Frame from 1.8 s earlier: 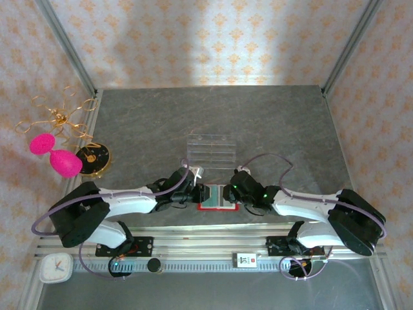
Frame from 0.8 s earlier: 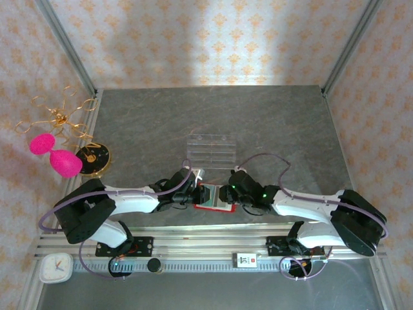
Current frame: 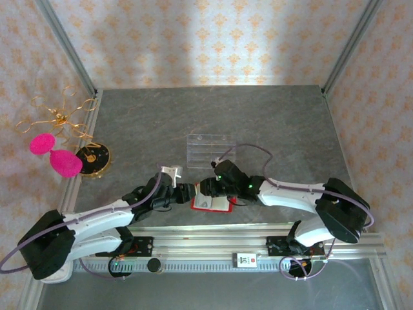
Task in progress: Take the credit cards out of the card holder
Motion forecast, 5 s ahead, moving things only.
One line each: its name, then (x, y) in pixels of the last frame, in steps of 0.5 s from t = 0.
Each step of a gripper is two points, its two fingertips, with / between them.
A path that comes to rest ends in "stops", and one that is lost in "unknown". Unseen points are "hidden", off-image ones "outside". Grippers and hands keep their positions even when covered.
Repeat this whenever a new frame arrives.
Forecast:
white credit card: (204, 197) (204, 196) (205, 197) (206, 197) (210, 198) (213, 198) (215, 198) (213, 177) (208, 143) (196, 125) (193, 127)
robot's left gripper: (189, 189)/(196, 188) (197, 189)/(200, 189) (199, 192)/(200, 192) (199, 192)/(200, 192) (200, 193)/(200, 193) (206, 196)/(208, 196) (210, 196)/(210, 196) (210, 196)/(210, 196) (206, 181)/(211, 182) (178, 169)/(187, 169) (166, 165)/(177, 163)
robot's right gripper: (202, 187)/(208, 186) (209, 189)/(213, 189) (212, 192)/(215, 193) (213, 193)/(213, 193) (221, 193)/(221, 193) (221, 194)/(221, 194) (218, 194)/(219, 194) (226, 188)/(226, 188) (213, 140)/(213, 140) (199, 121)/(199, 121) (194, 124)/(194, 124)

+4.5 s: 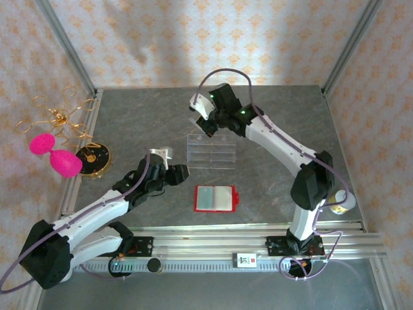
white credit card: (196, 125) (193, 127) (195, 129) (197, 131) (199, 135) (200, 138) (200, 139) (200, 139) hidden hidden hidden
robot's left gripper: (178, 170)/(188, 169) (166, 165)/(178, 163) (162, 166)/(173, 163) (162, 167)/(173, 165) (164, 166)/(175, 164) (168, 168)/(177, 166) (170, 170)/(179, 168) stops
robot's right gripper: (199, 121)/(199, 121) (194, 124)/(194, 124) (197, 127)/(197, 127) (198, 128)/(198, 128) (199, 132)/(199, 132) (196, 139)/(197, 134) (186, 122)/(191, 113) (196, 155)/(196, 155) (198, 140)/(198, 140) (198, 133)/(198, 133) (197, 149)/(205, 146)

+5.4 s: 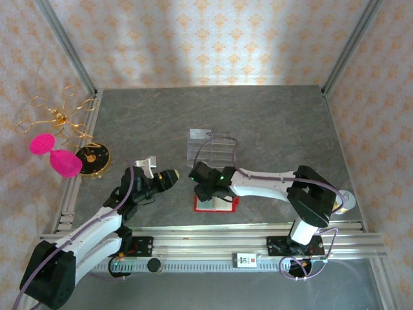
robot's left gripper: (170, 176)/(177, 173) (176, 180)/(183, 178) (187, 187)/(189, 187) (196, 191)/(196, 191) (214, 196)/(216, 196) (201, 186)/(202, 186) (193, 196)/(193, 196) (194, 195)/(194, 195) (195, 195)/(195, 195) (194, 195)/(194, 195) (192, 200)/(192, 200)
robot's right gripper: (201, 192)/(210, 187) (203, 196)/(207, 193) (203, 192)/(203, 192) (199, 191)/(205, 189) (219, 178)/(226, 177) (211, 183)/(215, 182) (200, 192)/(202, 192) (205, 192)/(207, 192) (206, 193)/(206, 193) (210, 191)/(210, 191) (206, 195)/(208, 195)

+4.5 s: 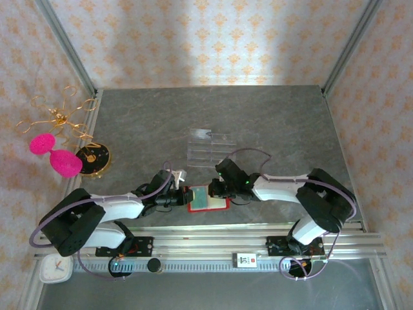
teal credit card: (199, 198) (199, 198) (200, 198) (201, 197) (204, 197) (204, 196) (205, 196) (215, 184) (203, 149) (199, 141) (196, 134)
robot's left gripper: (194, 195)/(194, 195) (192, 201)/(192, 201) (195, 199)/(195, 199) (195, 199)/(195, 199) (195, 198)/(195, 198) (200, 195)/(200, 195) (201, 196)/(201, 196) (201, 196)/(201, 196) (197, 180)/(204, 180) (177, 172)/(191, 172) (165, 165)/(183, 165)
robot's right gripper: (210, 191)/(210, 191) (206, 195)/(209, 195) (207, 196)/(208, 196) (208, 196)/(208, 196) (213, 195)/(213, 195) (210, 194)/(214, 195) (210, 195)/(210, 195) (220, 184)/(220, 184) (208, 147)/(208, 147) (204, 131)/(204, 131) (197, 132)/(197, 132)

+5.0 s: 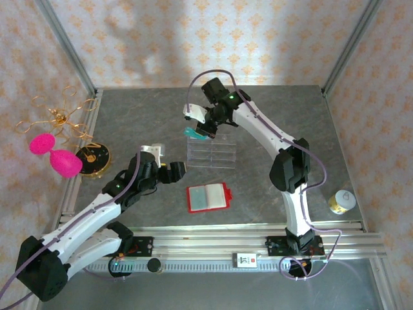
teal credit card: (196, 134) (199, 140) (199, 147) (199, 150) stops
teal credit card: (198, 198) (198, 198) (198, 198) (198, 198) (198, 198) (198, 198) (198, 198) (196, 199) (193, 199) (194, 204) (196, 208)
robot's left gripper: (165, 165)/(183, 165) (163, 165)/(180, 164) (163, 165)/(180, 164) (164, 165)/(181, 164) (164, 165)/(181, 164) (166, 169)/(181, 167) (168, 183)/(179, 179) (171, 185)/(180, 182) (185, 192)/(186, 192) (194, 196)/(195, 196) (207, 197)/(212, 197)
robot's right gripper: (197, 132)/(197, 132) (201, 141)/(201, 141) (200, 145)/(200, 145) (200, 148)/(200, 148) (195, 150)/(196, 144) (194, 142)/(200, 136) (194, 199)/(200, 194) (195, 199)/(196, 197) (194, 196)/(194, 196) (200, 187)/(207, 185) (216, 180)/(223, 180)

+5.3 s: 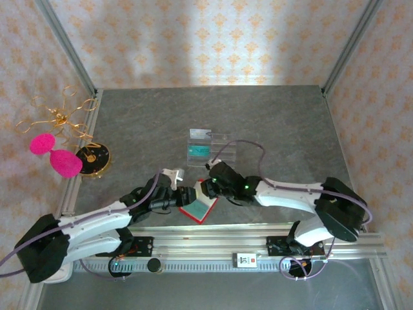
teal credit card: (196, 208) (197, 207) (195, 202) (194, 201) (196, 200) (196, 199) (198, 199) (199, 198) stops
robot's left gripper: (193, 193)/(198, 193) (189, 205)/(192, 204) (189, 191)/(192, 191) (186, 199)/(187, 199) (190, 197)/(190, 197) (190, 197)/(190, 197) (189, 198)/(189, 198) (188, 193)/(189, 193) (198, 191)/(199, 191) (195, 199)/(195, 199) (196, 197)/(196, 197)
robot's right gripper: (204, 185)/(208, 184) (204, 188)/(206, 188) (211, 194)/(215, 194) (199, 191)/(202, 190) (202, 197)/(204, 196) (204, 197)/(204, 197) (207, 195)/(207, 195) (209, 195)/(209, 195) (209, 195)/(209, 195) (207, 193)/(212, 192) (206, 197)/(210, 197)

